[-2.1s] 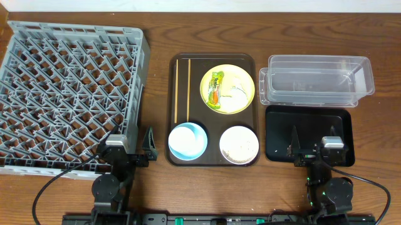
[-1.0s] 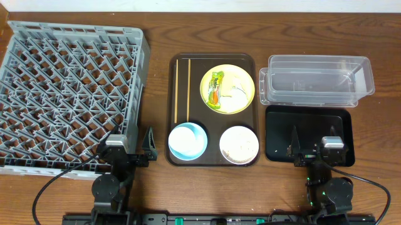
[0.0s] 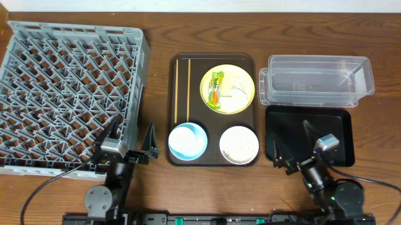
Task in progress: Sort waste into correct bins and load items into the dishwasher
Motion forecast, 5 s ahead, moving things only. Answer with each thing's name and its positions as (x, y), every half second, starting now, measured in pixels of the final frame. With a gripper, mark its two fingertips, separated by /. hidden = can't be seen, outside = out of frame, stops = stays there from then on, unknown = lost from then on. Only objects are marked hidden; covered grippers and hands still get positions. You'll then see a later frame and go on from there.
crumpled white napkin: (236, 93) (236, 93) hidden (239, 87) (273, 80) (309, 81) (319, 84) (319, 84) (320, 85) (321, 85) hidden
green and yellow snack wrapper: (216, 89) (216, 89) (216, 89) (216, 89) (216, 89) (216, 89) (216, 89) (229, 70) (253, 64) (280, 76) hidden
robot's left gripper: (116, 120)/(151, 128) (130, 93)/(163, 100) (137, 97)/(168, 101) stops
robot's right gripper: (273, 135)/(303, 122) (250, 92)/(274, 84) (215, 96)/(241, 92) (237, 104)/(237, 104) (290, 62)/(290, 62) (271, 70)/(289, 71) (205, 92)/(225, 87) (220, 96)/(220, 96) (297, 71)/(297, 71) (285, 72)/(302, 76) (224, 108)/(241, 104)

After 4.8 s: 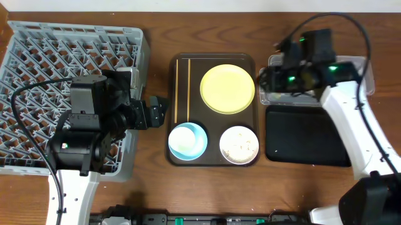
white cup: (182, 139) (182, 139) (182, 139) (196, 117) (211, 95) (202, 100) (200, 106) (203, 104) (186, 91) (128, 122) (84, 149)
robot's left gripper: (138, 97)/(169, 101) (138, 97)/(169, 101) (117, 122)/(150, 117) (123, 116)/(155, 111) (169, 84)/(177, 92) (195, 104)/(195, 112) (197, 111)/(197, 116) (198, 108)/(198, 114) (179, 94)/(184, 97) (113, 129)/(126, 116) (68, 154)/(84, 137)
robot's right gripper: (255, 82)/(269, 83) (208, 123)/(225, 117) (186, 143)/(196, 139) (197, 127)/(198, 127) (215, 88)/(215, 88) (200, 91)/(200, 91) (194, 97)/(194, 97) (192, 102)/(196, 86) (216, 89)/(221, 73) (231, 103)/(246, 95) (231, 102)/(249, 92)

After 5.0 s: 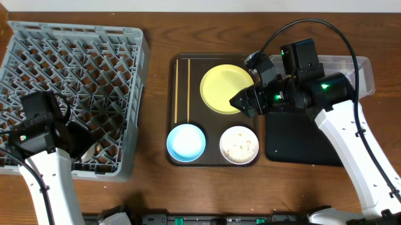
white cup: (84, 149) (93, 156) (93, 156) hidden hidden hidden hidden hidden hidden hidden hidden
white bowl: (239, 145) (239, 145) (239, 145) (239, 145) (240, 135) (259, 124) (285, 129) (293, 129) (290, 125) (284, 127) (278, 128)
rice food scraps: (239, 146) (239, 146) (239, 146) (239, 146) (240, 136) (261, 126) (291, 141) (300, 151) (299, 149) stops
robot's left gripper: (68, 154)/(84, 137) (74, 159)/(95, 136) (98, 125)/(127, 110) (135, 126)/(168, 129) stops
robot's right gripper: (231, 102)/(249, 92) (232, 103)/(250, 94) (228, 103)/(247, 98) (214, 137)/(227, 136) (223, 147)/(223, 147) (242, 116)/(242, 116) (282, 133)/(282, 133) (286, 130)/(286, 130) (288, 126)/(288, 126) (285, 126)/(285, 126) (268, 132)/(268, 132)

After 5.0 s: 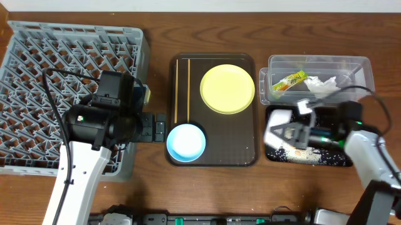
white bowl: (278, 128) hidden (239, 138) stops
robot's left gripper: (135, 125)/(168, 127) (135, 125)/(168, 127) (135, 125)/(168, 127) (135, 125)/(168, 127) (135, 125)/(168, 127) (135, 125)/(168, 127) (135, 125)/(168, 127) (135, 125)/(168, 127) (135, 125)/(168, 127) (153, 85)/(185, 90) (173, 80)/(190, 82)
robot's right gripper: (268, 132)/(268, 132) (226, 145)/(226, 145) (214, 144)/(230, 136) (201, 119)/(231, 102) (269, 90)/(307, 83) (294, 103)/(335, 93) (288, 129)/(326, 121) (285, 131)/(320, 124) stops

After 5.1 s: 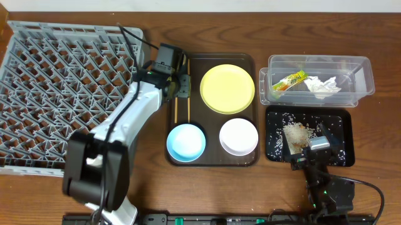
wooden chopstick: (176, 91) (176, 91) (175, 97) (147, 92) (124, 89) (126, 89) (127, 89) hidden (127, 89) stops
wooden chopstick: (189, 91) (189, 91) (189, 91) (189, 91) (189, 91) (189, 91) (186, 93) hidden (126, 101) (127, 101) hidden
robot's left gripper: (176, 82)/(191, 84) (178, 93)/(185, 94) (176, 97)/(177, 97) (126, 64)/(126, 64) (121, 67)/(140, 71) (182, 78)/(195, 81) (188, 92)/(189, 92) (164, 78)/(164, 78) (120, 86)/(121, 86) (132, 80)/(150, 84) (200, 106)/(214, 111)

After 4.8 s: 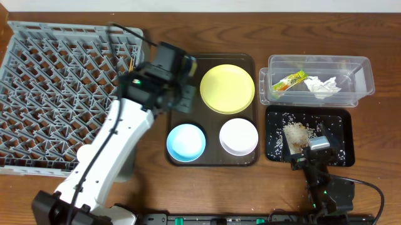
white bowl: (239, 137) (239, 137) (239, 137) (239, 138) (228, 133) (176, 104) (123, 76) (94, 60) (101, 63) (112, 73) (122, 83)
robot's left gripper: (182, 91)/(196, 96) (207, 107)/(221, 110) (214, 120)/(229, 122) (225, 134)/(234, 136) (227, 127)/(228, 127) (126, 44)/(127, 44) (75, 50)/(75, 50) (80, 57)/(81, 57) (89, 62)/(90, 62) (120, 65)/(133, 74) (160, 105)/(175, 109)

